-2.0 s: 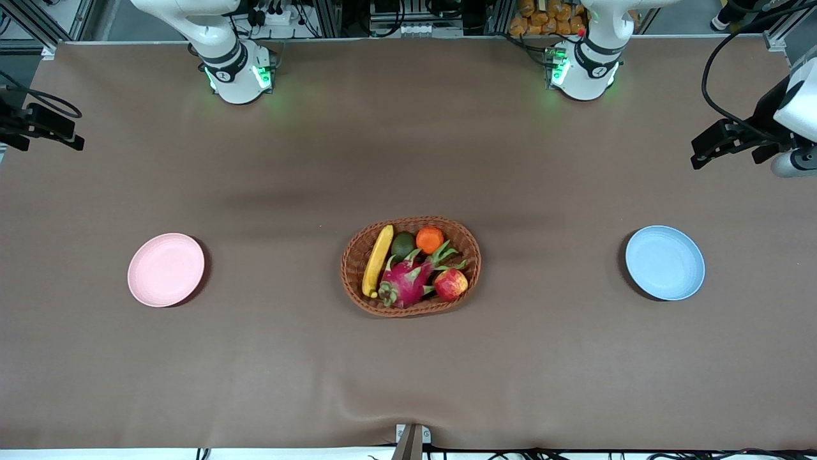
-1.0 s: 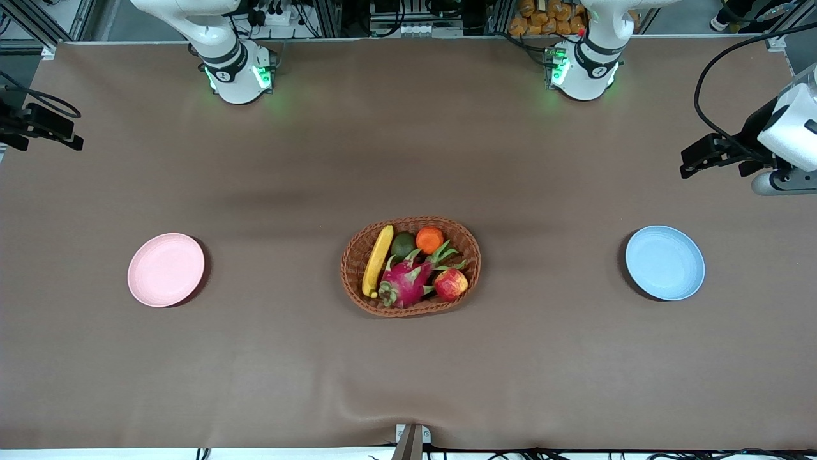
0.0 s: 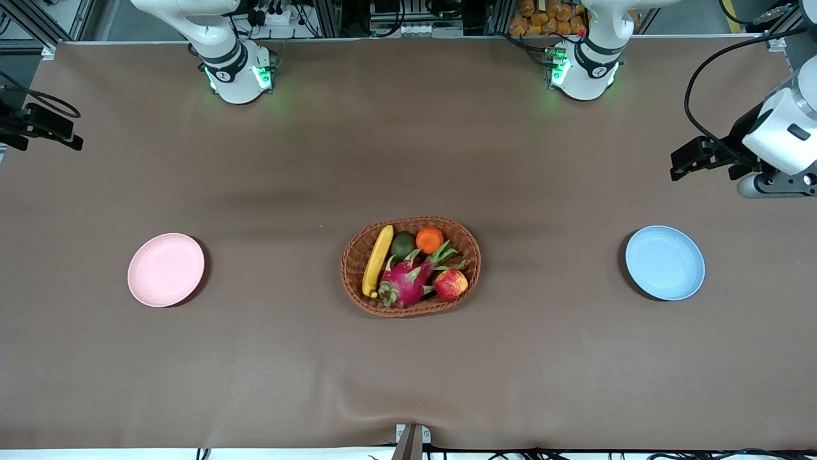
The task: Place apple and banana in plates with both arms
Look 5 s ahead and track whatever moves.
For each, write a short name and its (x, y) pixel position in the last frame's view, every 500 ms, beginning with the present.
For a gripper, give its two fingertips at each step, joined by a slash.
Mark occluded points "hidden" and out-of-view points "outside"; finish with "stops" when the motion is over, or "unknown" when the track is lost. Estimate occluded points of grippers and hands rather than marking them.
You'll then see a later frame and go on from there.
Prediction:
robot's left gripper: (674, 177)/(727, 175) (632, 213)/(680, 212) (551, 241)/(597, 246) (520, 257)/(564, 264) (509, 275)/(551, 281) (507, 275)/(549, 281) (482, 281)/(521, 289) (451, 282)/(487, 290) (446, 279)/(481, 291) (436, 279)/(469, 292) (436, 280)/(467, 293)

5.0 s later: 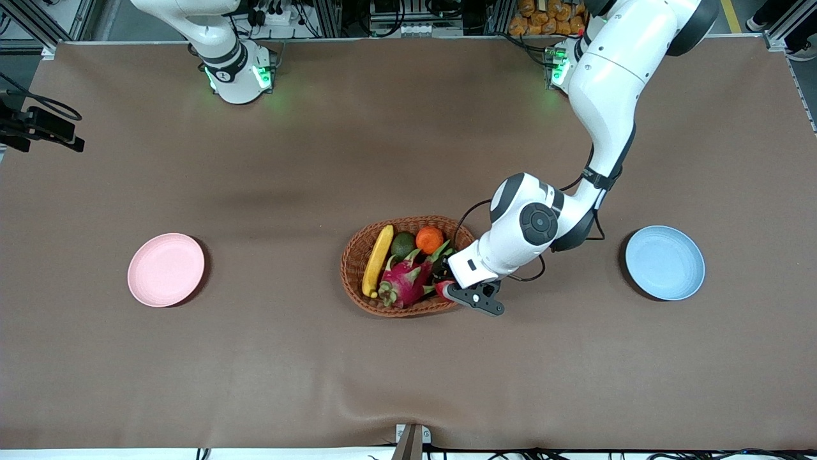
red apple: (451, 285) (451, 285) (452, 290) (472, 281) (548, 266) (583, 267) (638, 273) (662, 262) (669, 252) (668, 246) (664, 243)
robot's left gripper: (436, 280)/(467, 293) (436, 282)/(461, 293) (437, 286)/(462, 297) (455, 273)/(482, 284) (538, 261)/(567, 267) (571, 267)/(600, 271) (625, 275)/(656, 276) (649, 265)/(680, 265) (662, 253)/(691, 250) (661, 253)/(687, 249) (669, 260)/(693, 256)
robot's right gripper: (31, 147)/(81, 147) (32, 147)/(82, 147) (76, 164)/(120, 161) (176, 213)/(215, 204) (230, 238)/(265, 230) (282, 248)/(318, 244) (334, 259)/(366, 261) (347, 261)/(375, 265) (353, 266)/(377, 270) (360, 268)/(383, 271) (365, 270)/(379, 272)

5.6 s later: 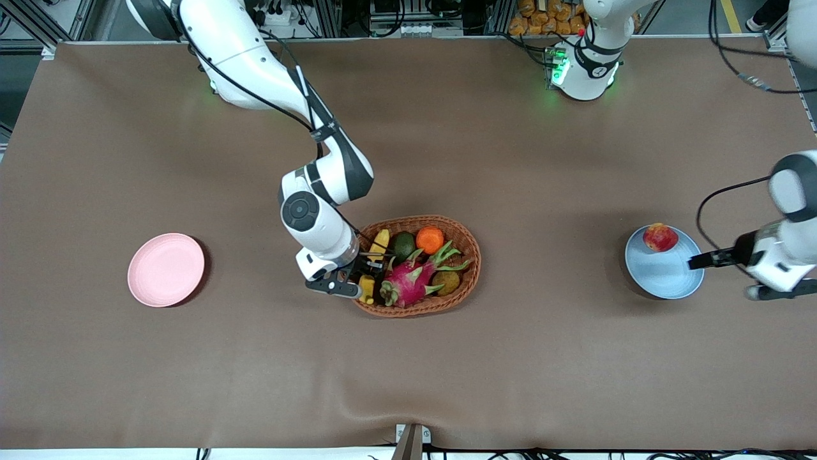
yellow banana: (374, 264) (317, 253) (260, 241) (203, 230) (175, 231) (146, 231) (133, 235) (147, 246) (161, 256) stops
robot's left gripper: (693, 266)/(728, 260) (763, 259)/(811, 253) (778, 240)/outside (770, 217)/outside (761, 197)/(813, 188) (752, 203)/(801, 194) (753, 203)/(804, 194) (755, 203)/(806, 194) (760, 203)/(811, 193) (766, 194)/outside (766, 189)/outside
robot's right gripper: (360, 275)/(375, 277) (334, 271)/(350, 275) (276, 263)/(293, 267) (188, 238)/(205, 242) (116, 223)/(130, 228) (111, 225)/(126, 228) (131, 249)/(145, 252) (144, 270)/(158, 272) (151, 266)/(164, 268) (131, 270)/(161, 273) (70, 250)/(110, 248)

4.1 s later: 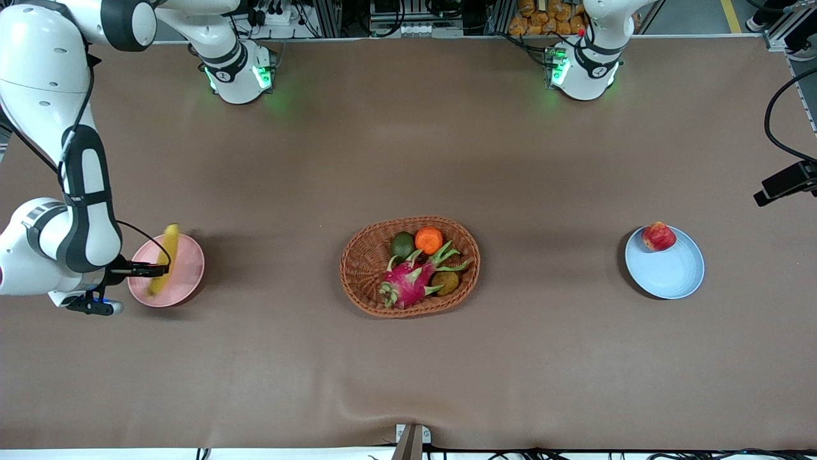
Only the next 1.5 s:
robot's left gripper: (759, 202)/(810, 192) (767, 192)/outside (763, 186)/outside (757, 184)/(813, 174)
robot's right gripper: (148, 266)/(165, 268) (119, 268)/(151, 270) (57, 240)/(101, 236) (66, 209)/(117, 204)

